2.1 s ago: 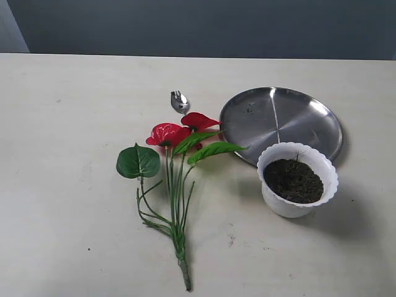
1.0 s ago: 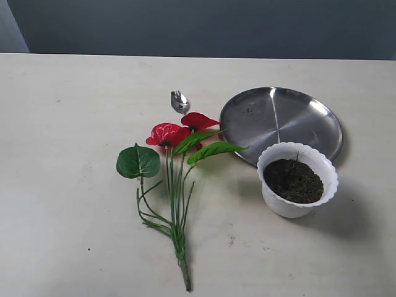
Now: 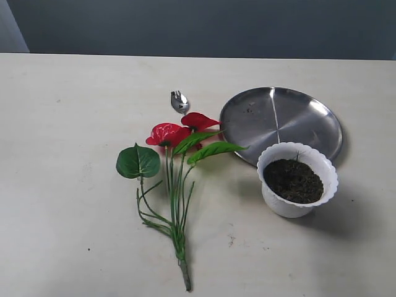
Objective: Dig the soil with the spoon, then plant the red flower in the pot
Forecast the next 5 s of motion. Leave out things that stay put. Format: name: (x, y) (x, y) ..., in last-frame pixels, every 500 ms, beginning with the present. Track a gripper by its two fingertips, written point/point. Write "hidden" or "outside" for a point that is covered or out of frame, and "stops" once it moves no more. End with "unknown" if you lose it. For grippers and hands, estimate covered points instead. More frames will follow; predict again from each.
red flower with green leaves: (176, 183) (176, 183) (174, 184) (172, 185) (169, 185) (169, 185) (168, 186) (166, 188) stops
robot's right gripper: outside (260, 78)/(260, 78) (224, 125)/(224, 125) (181, 141)/(181, 141) (141, 129)/(141, 129) (181, 99)/(181, 99) (183, 121)/(183, 121) (181, 101)/(181, 101) (188, 98)/(200, 96) (179, 115)/(195, 112) (183, 118)/(195, 116)

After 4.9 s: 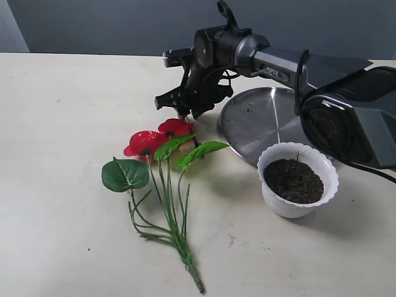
metal spoon: (188, 123) (197, 125) (194, 85) (256, 91) (317, 98) (354, 134) (345, 139) (329, 129) (326, 134) (328, 134) (331, 130)
robot's right gripper: (180, 118)/(195, 115) (190, 117)/(191, 117) (188, 72)/(189, 71) (221, 20)/(223, 19) (310, 94)/(311, 92) (361, 154)/(362, 151) (342, 135)/(341, 133) (310, 146)/(308, 145) (307, 157)/(306, 156) (307, 157)/(305, 155) (312, 143)/(310, 141)

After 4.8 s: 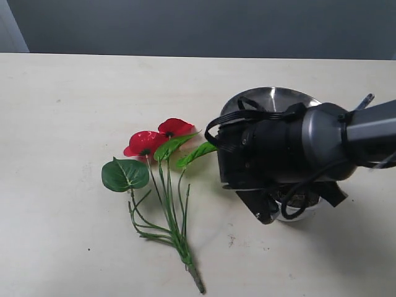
metal spoon: (331, 134) (330, 124) (326, 125) (322, 125) (324, 127) (335, 132) (346, 137) (338, 126) (318, 104) (296, 107) (279, 119)
robot's right gripper: (312, 155)/(310, 153) (312, 142)/(310, 140) (302, 154)/(300, 153) (300, 143)/(298, 141) (301, 140)/(299, 138) (328, 131)/(327, 130) (339, 161)/(338, 160) (331, 120)/(331, 119) (290, 89)/(291, 88) (286, 109)/(287, 108) (271, 108)/(271, 107)

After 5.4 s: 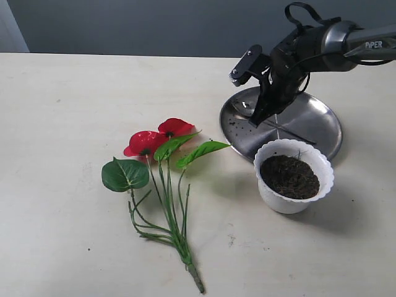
red flower with green leaves: (166, 188) (166, 188) (166, 188) (166, 188) (166, 188) (166, 188) (166, 188) (165, 188) (162, 134) (251, 56) (342, 35)
robot's right gripper: (270, 110)/(276, 103) (240, 52)/(249, 48) (174, 132)/(195, 122) (196, 198)/(221, 187) (173, 199)/(205, 180) (171, 206)/(204, 191) (152, 203)/(185, 186) (157, 200)/(175, 191) (161, 183)/(162, 183) (235, 33)/(237, 32) (360, 45)/(363, 45)

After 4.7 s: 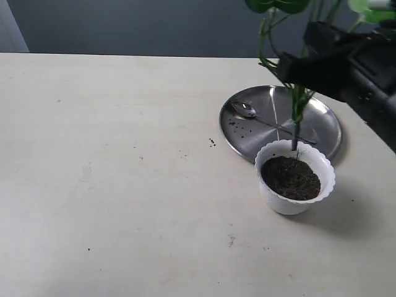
red flower with green leaves: (312, 28) (362, 40) (325, 43) (310, 69) (310, 71) (306, 32) (337, 14) (335, 54) (303, 74) (295, 81) (296, 87)
robot's right gripper: (315, 28)/(317, 28) (365, 49)/(367, 49) (321, 67)/(323, 67) (296, 97)/(298, 97) (300, 95)/(302, 95) (287, 72)/(289, 72) outside (333, 94)/(335, 93) (289, 98)/(292, 98) (282, 107)/(284, 107) (285, 105)/(287, 105)

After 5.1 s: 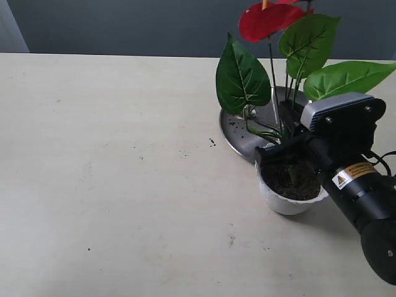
red flower with green leaves: (296, 88) (309, 93) (321, 99) (328, 102) (326, 103) (327, 103) (329, 105) stops
white pot of soil: (295, 177) (304, 185) (314, 194) (321, 200) (324, 202) stops
robot's right gripper: (283, 106)/(285, 106) (306, 123)/(308, 122) (305, 128)/(307, 127) (327, 135)/(329, 134) (318, 139)/(320, 138) (315, 136)/(317, 136) (320, 140)/(322, 139) (320, 140)/(322, 139) (320, 143)/(322, 143) (320, 144)/(322, 143) (318, 146)/(323, 145)

